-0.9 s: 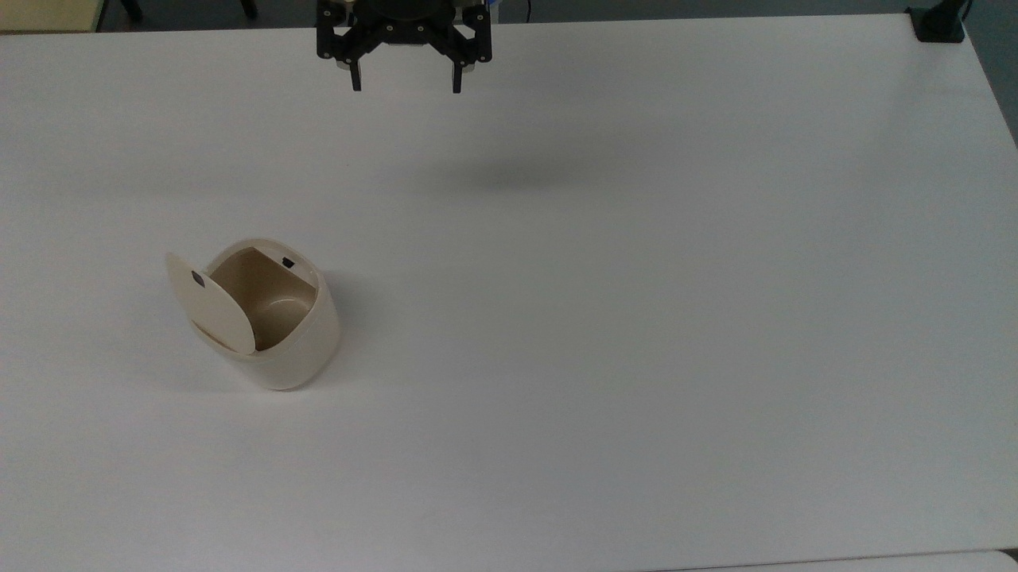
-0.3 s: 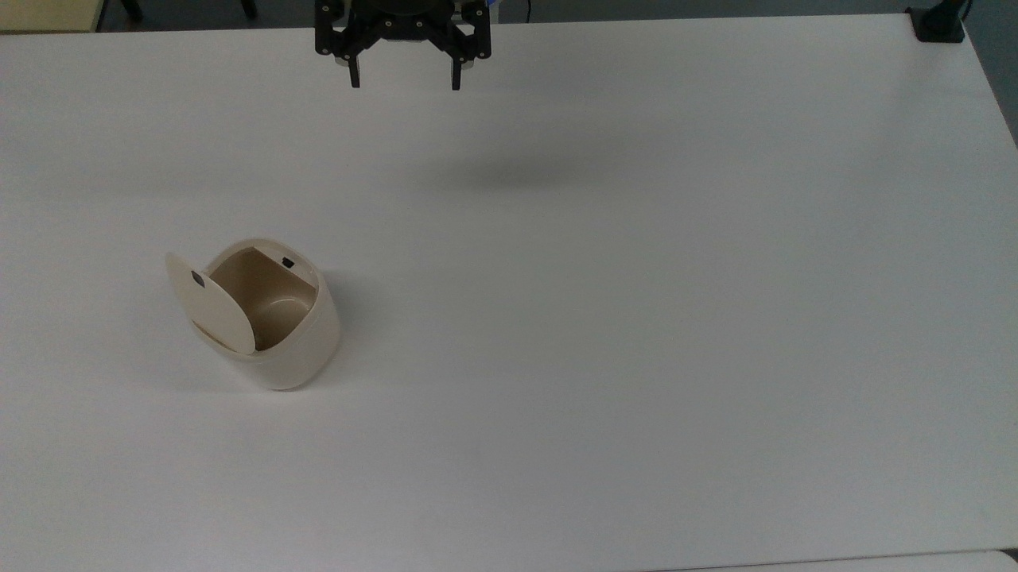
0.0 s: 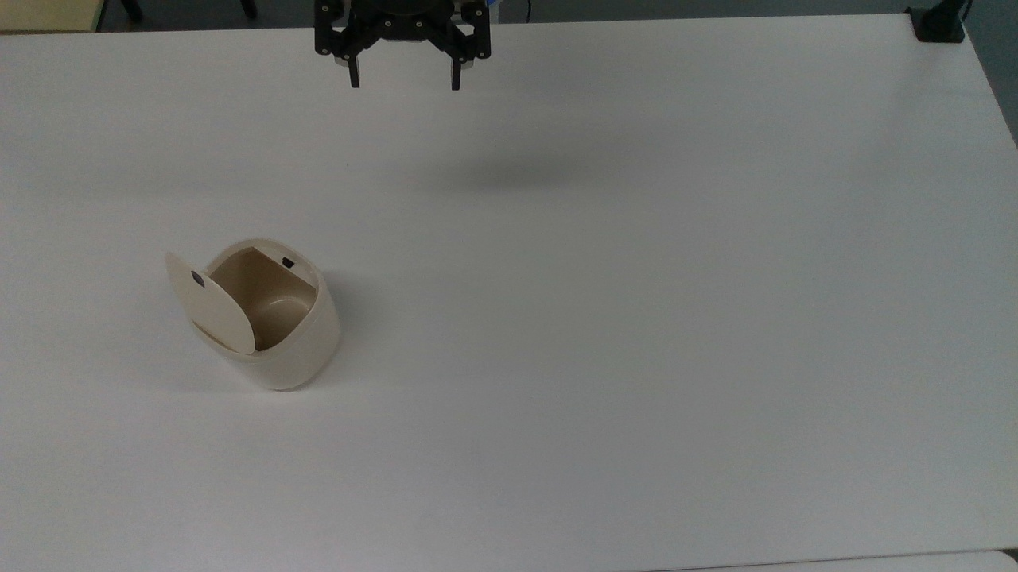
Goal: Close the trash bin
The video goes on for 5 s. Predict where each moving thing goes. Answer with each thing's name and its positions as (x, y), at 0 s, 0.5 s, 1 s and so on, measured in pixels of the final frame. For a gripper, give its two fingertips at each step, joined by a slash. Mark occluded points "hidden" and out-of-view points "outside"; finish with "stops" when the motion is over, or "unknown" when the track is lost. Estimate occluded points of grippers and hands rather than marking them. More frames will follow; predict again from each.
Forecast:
beige trash bin lid: (212, 305) (212, 305) (212, 305) (212, 305) (212, 305) (212, 305) (212, 305) (231, 298) (246, 296) (253, 297) (254, 299)
gripper: (361, 82)/(453, 84) (378, 90)/(436, 91) (404, 94)/(405, 94) (385, 119)/(386, 119) (247, 170)/(248, 170) (152, 258)/(153, 258) (145, 277)/(146, 277) (198, 271)/(199, 272) (264, 264)/(264, 264) (277, 273)/(277, 273) (278, 274)/(278, 275)

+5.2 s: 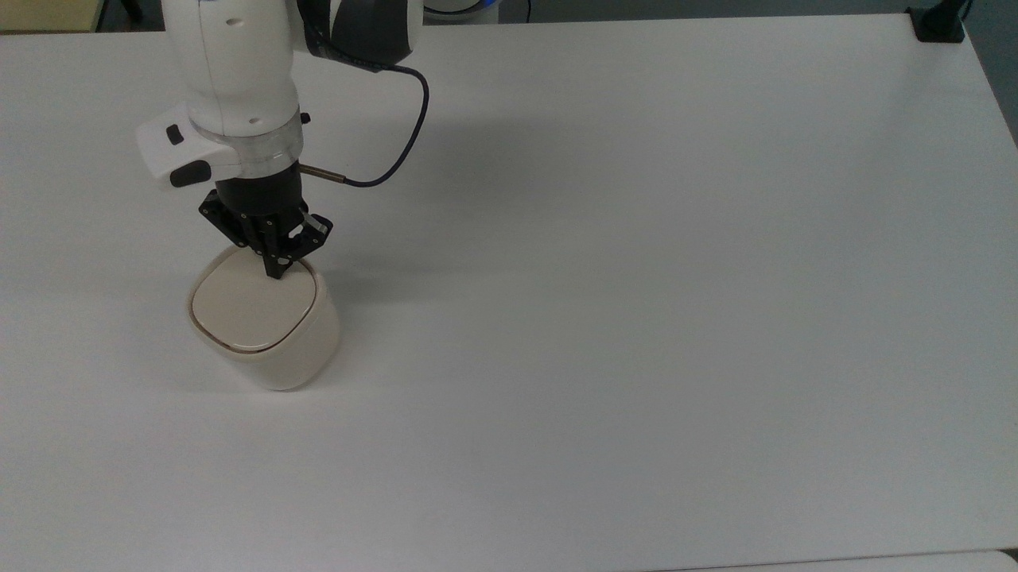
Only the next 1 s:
gripper: (277, 275)/(278, 275) (334, 206)/(335, 207) (424, 82)/(426, 82)

